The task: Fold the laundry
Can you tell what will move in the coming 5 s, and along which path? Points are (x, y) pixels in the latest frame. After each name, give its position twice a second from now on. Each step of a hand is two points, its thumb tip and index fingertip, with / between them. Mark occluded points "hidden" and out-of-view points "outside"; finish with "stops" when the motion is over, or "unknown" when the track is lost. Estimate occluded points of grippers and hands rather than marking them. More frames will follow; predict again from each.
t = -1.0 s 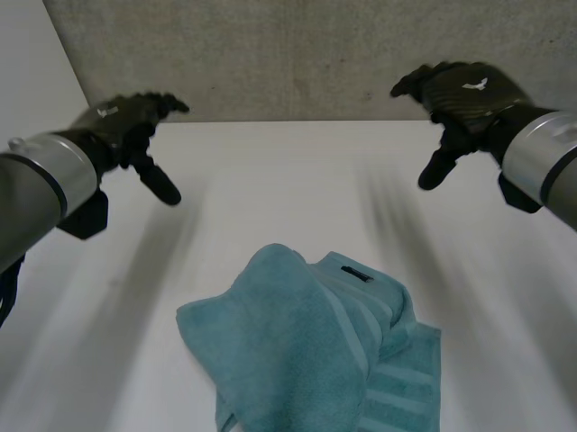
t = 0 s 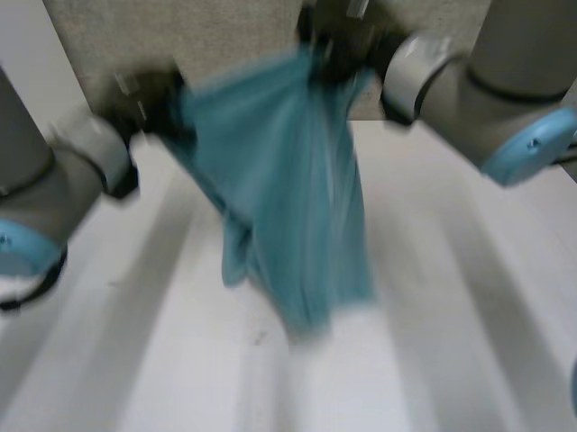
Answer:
teal towel: (279, 181) (261, 151) (275, 186) (308, 190) (300, 214) (292, 238) (285, 224) (279, 154) (277, 179) (275, 203) (273, 228)
left hand: (189, 138)/(181, 110) (214, 218)/(216, 185) (229, 291)/(231, 205) (232, 289)/(224, 216) (203, 267)/(200, 214) (173, 245)/(176, 211) (145, 218)/(151, 196) (117, 185)/(123, 160) (111, 217)/(116, 193) (105, 250)/(109, 226) (98, 283)/(103, 259)
right hand: (320, 79)/(310, 50) (348, 178)/(329, 148) (383, 144)/(365, 112) (376, 95)/(362, 58) (392, 138)/(378, 106) (407, 181)/(393, 155) (421, 197)/(407, 174) (431, 175)/(420, 149) (445, 196)/(435, 170) (459, 216)/(450, 192) (472, 236)/(464, 214)

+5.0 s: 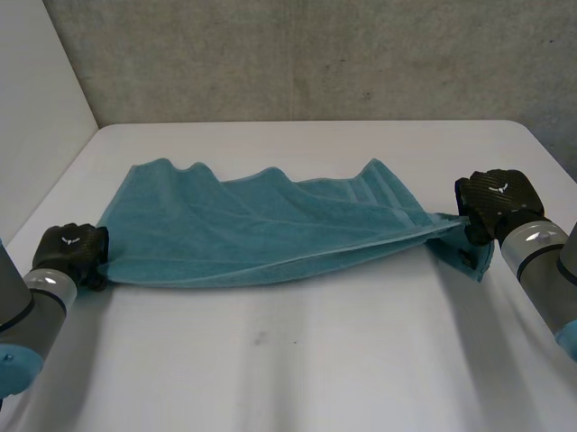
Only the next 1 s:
teal towel: (273, 228) (275, 246) (277, 264)
left hand: (98, 283)/(103, 259) (75, 289)/(84, 266) (52, 296)/(65, 274)
right hand: (472, 236)/(464, 214) (487, 266)/(472, 245) (501, 297)/(479, 275)

